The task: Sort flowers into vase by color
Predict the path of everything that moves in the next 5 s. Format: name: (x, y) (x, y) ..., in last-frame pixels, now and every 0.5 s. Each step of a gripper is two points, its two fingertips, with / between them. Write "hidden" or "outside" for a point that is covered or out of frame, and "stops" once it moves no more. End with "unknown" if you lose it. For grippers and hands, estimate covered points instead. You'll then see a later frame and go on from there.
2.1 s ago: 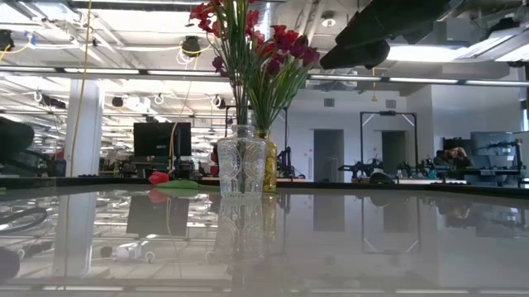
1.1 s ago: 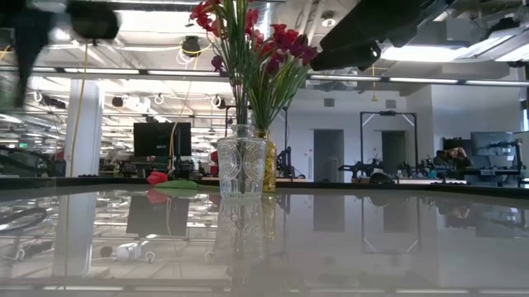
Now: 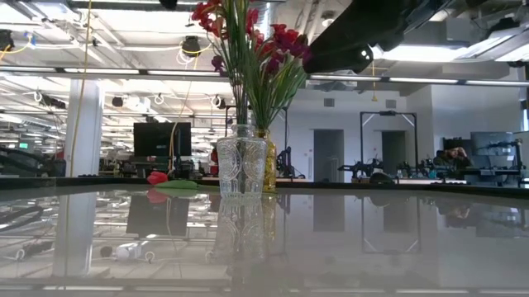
tulip with broad green leaves: (229, 12) (234, 25) (237, 35) (241, 43) (242, 51) (244, 54) stops
robot's left gripper: outside outside (244, 15)/(244, 15) (239, 52)/(239, 52) (235, 66)/(235, 66) (217, 78)/(215, 75) (154, 98)/(148, 96) (136, 120)/(152, 112) (169, 141)/(184, 131) (178, 143)/(189, 143) (184, 161)/(173, 166)
robot's right gripper: (312, 53)/(306, 71) (312, 57)/(306, 74) (313, 58)/(307, 75) (313, 58)/(307, 75) (314, 58)/(307, 75) (316, 61)/(309, 77) (317, 63)/(309, 78) (320, 68)/(312, 82) (327, 66)/(317, 81) (351, 81)/(335, 93) (352, 83)/(336, 95)

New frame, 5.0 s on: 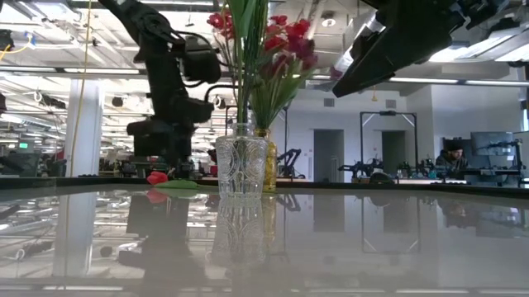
red tulip: (176, 182) (176, 182) (145, 164) (114, 145) (89, 127) (101, 98) (149, 36) (158, 40) (164, 13) hidden hidden
robot's left gripper: (184, 161)/(173, 166) (205, 178)/(193, 182) (180, 191)/(178, 192) (152, 158)/(152, 158) (120, 125)/(120, 125) (107, 102)/(107, 102) (160, 28)/(160, 28) (162, 49)/(162, 49) outside outside outside
robot's right gripper: (352, 83)/(336, 95) (338, 91)/(327, 100) (332, 91)/(323, 100) (323, 94)/(317, 102) (310, 77)/(306, 89) (317, 56)/(311, 76) outside/(276, 19) outside/(227, 32) outside outside/(187, 10) outside/(180, 10)

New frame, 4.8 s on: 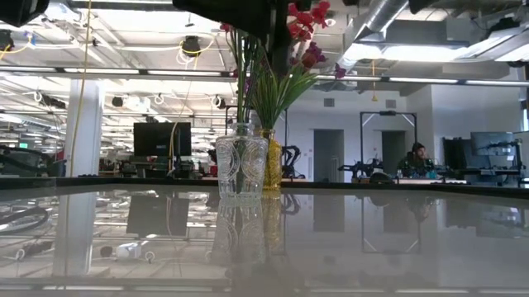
red tulip: hidden hidden (213, 74) (232, 66) (251, 57) (257, 55) (255, 59) (261, 61) (266, 64) (269, 66) (270, 67)
robot's left gripper: outside outside outside (136, 20)/(124, 31) (158, 67)/(154, 67) (189, 108)/(187, 105) (212, 129)/(211, 125) (236, 135)/(234, 130) (239, 133)/(237, 128) (237, 125)/(236, 120) (202, 96)/(200, 91)
robot's right gripper: outside/(180, 7) outside/(178, 10) outside outside outside (276, 25)/(276, 25) (271, 36)/(271, 37) (265, 49)/(265, 50) (254, 73)/(256, 75) (264, 65)/(268, 71) (333, 62)/(329, 77)

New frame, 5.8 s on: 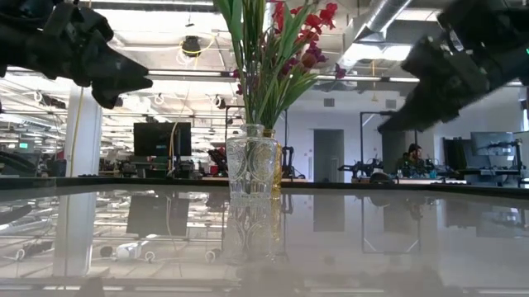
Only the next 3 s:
robot's left gripper: (151, 83)/(147, 73) (147, 98)/(143, 88) (148, 103)/(144, 98) (147, 114)/(144, 112) stops
robot's right gripper: (376, 129)/(376, 129) (395, 152)/(395, 152) stops

